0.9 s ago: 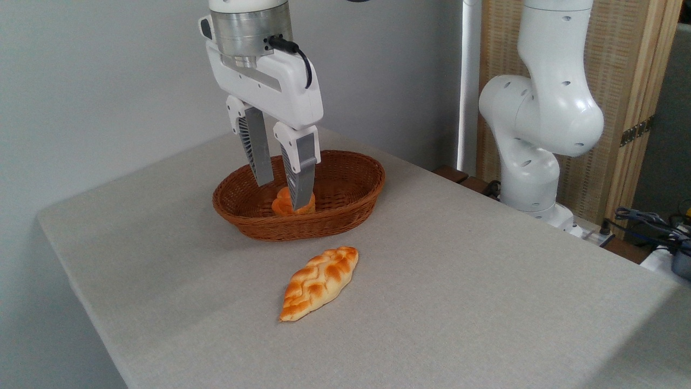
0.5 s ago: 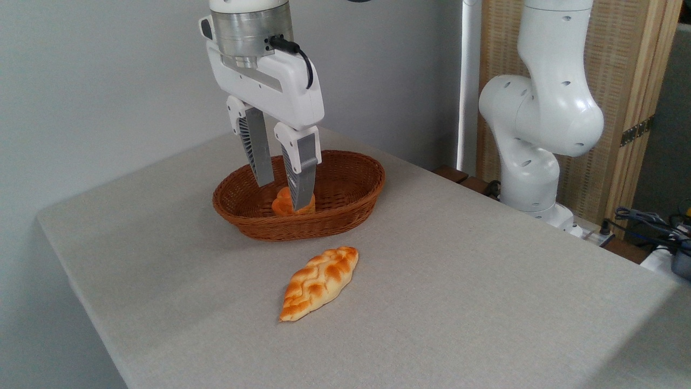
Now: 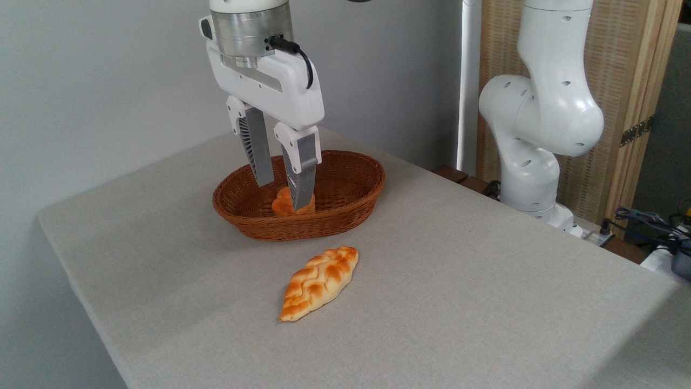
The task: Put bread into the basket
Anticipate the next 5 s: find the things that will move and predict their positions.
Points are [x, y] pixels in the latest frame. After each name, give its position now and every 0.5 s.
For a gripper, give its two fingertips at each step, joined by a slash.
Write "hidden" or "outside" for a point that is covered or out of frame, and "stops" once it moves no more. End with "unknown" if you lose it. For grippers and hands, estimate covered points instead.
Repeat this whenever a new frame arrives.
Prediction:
braided bread loaf: [318, 282] [318, 282] [318, 282] [318, 282] [318, 282] [318, 282] [317, 281] [317, 281] [283, 243] [282, 190] [300, 167]
robot gripper: [266, 183]/[302, 206] [266, 183]/[302, 206] [270, 186]/[306, 210] [285, 207]/[320, 233] [295, 239]/[330, 266] [307, 254]/[339, 281] [309, 262]/[334, 284] [312, 270]/[329, 286] [279, 233]/[293, 247] [281, 182]/[290, 194] [300, 162]/[305, 172]

